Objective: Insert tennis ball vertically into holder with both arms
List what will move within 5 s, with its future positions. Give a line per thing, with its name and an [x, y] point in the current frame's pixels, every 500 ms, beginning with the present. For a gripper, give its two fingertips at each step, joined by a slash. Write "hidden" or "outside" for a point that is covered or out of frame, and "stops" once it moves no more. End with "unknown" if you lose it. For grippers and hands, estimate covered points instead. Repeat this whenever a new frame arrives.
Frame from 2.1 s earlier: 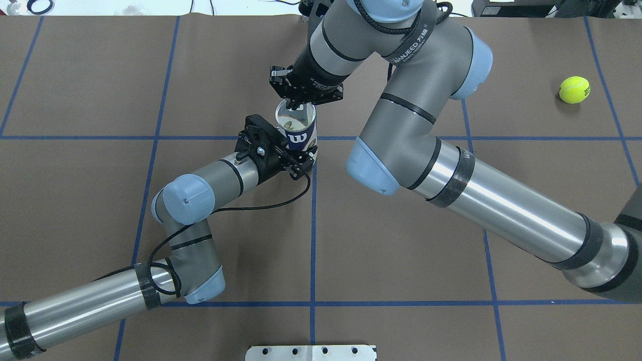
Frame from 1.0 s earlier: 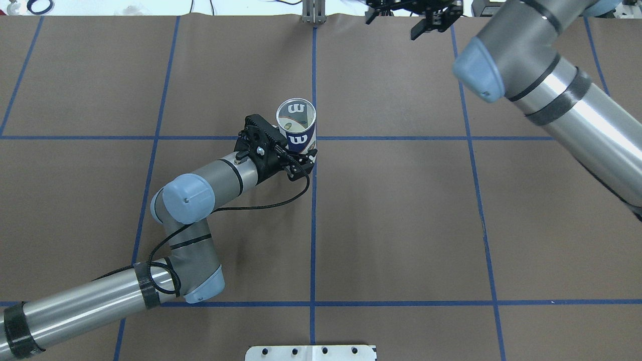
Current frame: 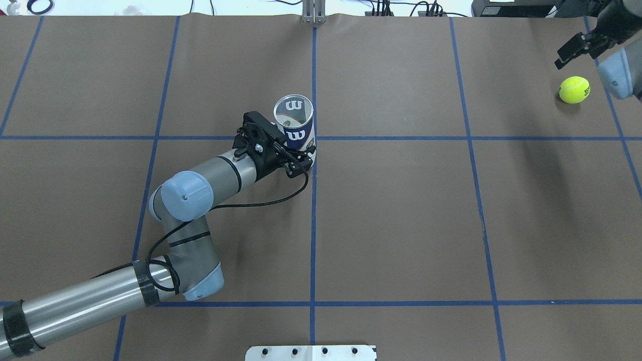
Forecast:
yellow tennis ball: [574, 89] [574, 89] [574, 89] [574, 89] [573, 84] [560, 65] [487, 29] [398, 23] [344, 45] [310, 73] [298, 92]
robot's right gripper: [557, 65]/[589, 55] [573, 83]/[604, 71] [565, 92]/[596, 80] [562, 100]/[593, 87] [560, 96]/[589, 83] [553, 71]/[575, 62] [470, 25]/[494, 25] [379, 15]/[406, 23] [325, 36]/[355, 48] [290, 71]/[322, 81] [281, 93]/[312, 102]

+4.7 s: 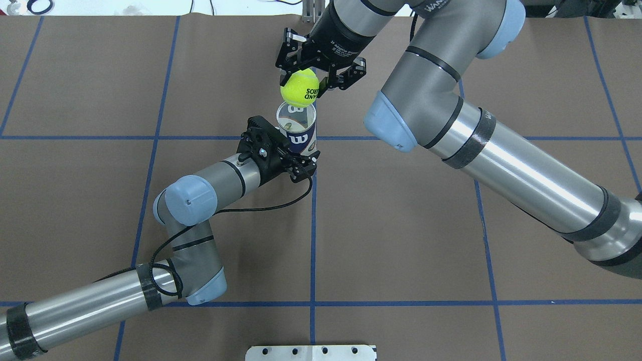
yellow tennis ball: [299, 87] [297, 96] [297, 103] [297, 105] [299, 132] [300, 136] stops
robot's left gripper: [290, 130]/[317, 153] [291, 130]/[317, 152] [294, 131]/[317, 150] [294, 132]/[316, 151] [294, 132]/[316, 151] [290, 129]/[317, 153] [291, 132]/[318, 156] [288, 136]/[314, 160] [265, 143]/[291, 168] [214, 138]/[239, 163] [150, 104]/[180, 124]
robot's right gripper: [284, 83]/[316, 94] [280, 98]/[311, 107] [281, 100]/[312, 109] [281, 99]/[315, 109] [277, 96]/[320, 109] [278, 96]/[321, 108] [281, 87]/[325, 101] [288, 73]/[334, 89] [294, 67]/[341, 84] [360, 33]/[404, 57] [468, 20]/[505, 40]

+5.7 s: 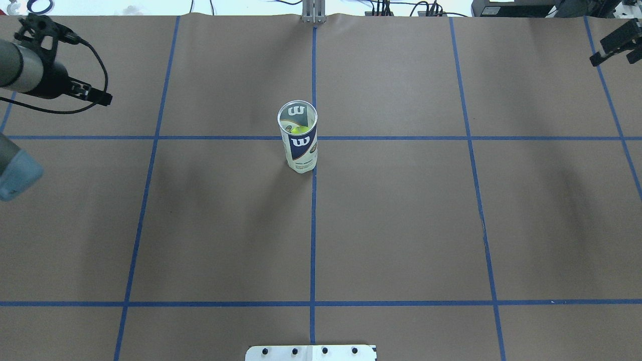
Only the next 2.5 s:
robot's left gripper: [74, 87]/[110, 101] outside/[24, 100] outside outside outside outside
robot's right gripper: [591, 62]/[624, 60] outside outside outside outside outside

